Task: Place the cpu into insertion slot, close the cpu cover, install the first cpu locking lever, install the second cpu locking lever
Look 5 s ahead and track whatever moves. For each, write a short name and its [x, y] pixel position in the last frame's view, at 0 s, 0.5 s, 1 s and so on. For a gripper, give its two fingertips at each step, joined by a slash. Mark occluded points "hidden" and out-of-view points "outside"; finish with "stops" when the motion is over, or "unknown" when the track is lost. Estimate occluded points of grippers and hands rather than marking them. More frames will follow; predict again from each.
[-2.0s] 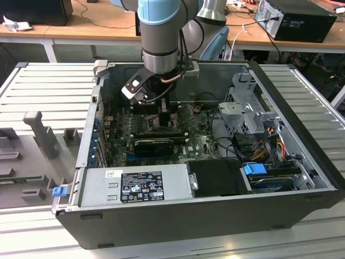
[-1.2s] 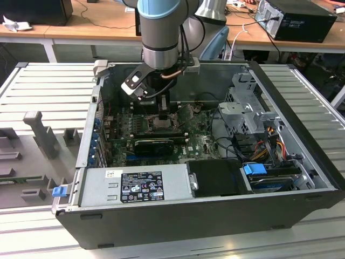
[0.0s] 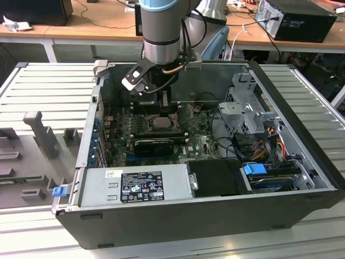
gripper: [164, 117]/[164, 117] [166, 117]/[166, 117] [166, 116]/[166, 116] [166, 115]/[166, 115] [166, 114]/[166, 114] [167, 112]/[166, 112] [171, 109]/[171, 108] [176, 108]/[176, 108] [179, 108]/[178, 108] [181, 108]/[181, 108] [185, 108]/[185, 108]

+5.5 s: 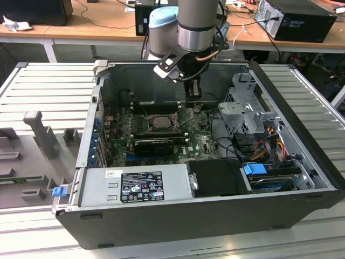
gripper: [191, 108]/[191, 108] [197, 108]/[197, 108] [200, 110]/[200, 110] [199, 113]/[199, 112] [197, 113]/[197, 113] [197, 113]/[197, 113] [195, 114]/[195, 113] [193, 114]/[192, 113] [190, 114]/[190, 114] stops

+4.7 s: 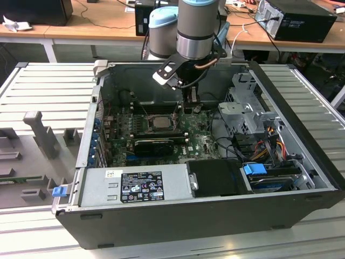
metal CPU socket cover: [179, 114] [179, 114] [178, 114] [178, 114] [177, 114] [176, 114] [176, 114] [174, 115] [167, 119] [162, 122] [162, 122]
gripper: [188, 114]/[188, 114] [187, 114]/[187, 114] [186, 114]/[186, 114] [185, 114]/[185, 114] [185, 114]/[185, 114] [184, 114]/[184, 114] [183, 114]/[183, 114] [182, 114]/[182, 114] [180, 114]/[180, 114] [178, 114]/[178, 114] [175, 116]/[175, 116]

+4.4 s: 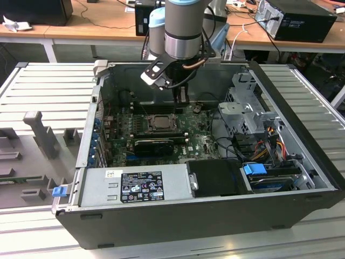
gripper: [179, 114]/[179, 114] [176, 116]/[176, 116] [172, 118]/[171, 118] [164, 118]/[164, 118] [162, 118]/[162, 118] [161, 118]/[161, 118] [161, 116]/[161, 115] [161, 113]/[161, 113] [161, 111]/[161, 111] stops

